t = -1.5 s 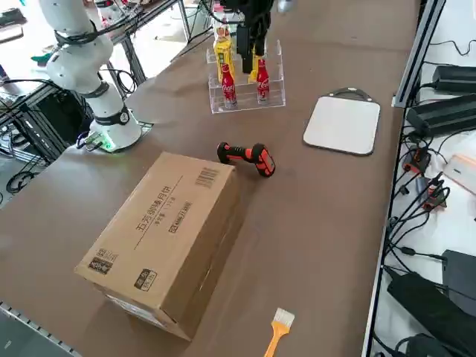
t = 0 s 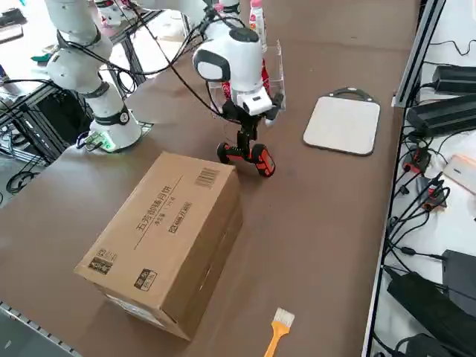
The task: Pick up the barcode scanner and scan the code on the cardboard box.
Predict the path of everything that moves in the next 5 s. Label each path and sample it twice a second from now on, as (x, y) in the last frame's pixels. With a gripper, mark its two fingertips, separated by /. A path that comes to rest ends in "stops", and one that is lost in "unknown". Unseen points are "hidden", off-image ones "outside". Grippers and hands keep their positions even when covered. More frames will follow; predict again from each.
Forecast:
red and black barcode scanner: (248, 158) (248, 158) (248, 158) (248, 157) (249, 152) (250, 148) (237, 118) (201, 120) (170, 133) (176, 144) (182, 154)
gripper: (246, 157)/(254, 139) (246, 164)/(254, 147) (245, 165)/(253, 148) (243, 169)/(249, 155) (244, 168)/(247, 160) (247, 158)/(251, 150) (238, 128)/(243, 119) (191, 119)/(200, 109) (164, 151)/(173, 140) (176, 170)/(184, 158) (178, 171)/(187, 159)

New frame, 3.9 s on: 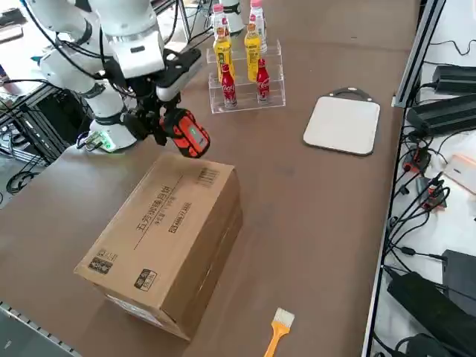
red and black barcode scanner: (168, 130) (174, 141) (181, 152) (186, 153) (189, 146) (193, 139) (231, 106) (241, 110) (242, 127) (243, 144) (244, 149)
gripper: (164, 143)/(174, 132) (173, 167)/(182, 156) (178, 171)/(186, 159) (179, 168)/(187, 156) (178, 167)/(186, 155) (189, 153)/(196, 141) (225, 113)/(232, 104) (247, 123)/(252, 116) (241, 147)/(246, 139) (239, 156)/(244, 149) (240, 157)/(245, 149)

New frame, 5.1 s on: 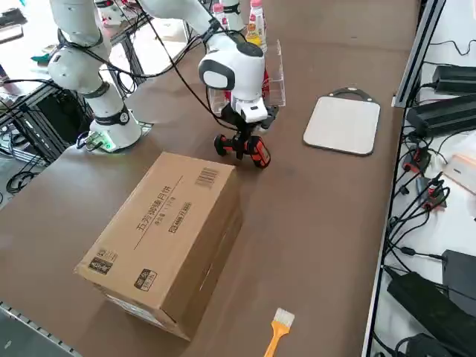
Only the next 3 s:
gripper: (240, 158)/(246, 148) (244, 152)/(254, 136) (245, 103)/(258, 86) (232, 59)/(250, 43) (231, 64)/(251, 46) (236, 64)/(254, 46) (238, 61)/(256, 44)

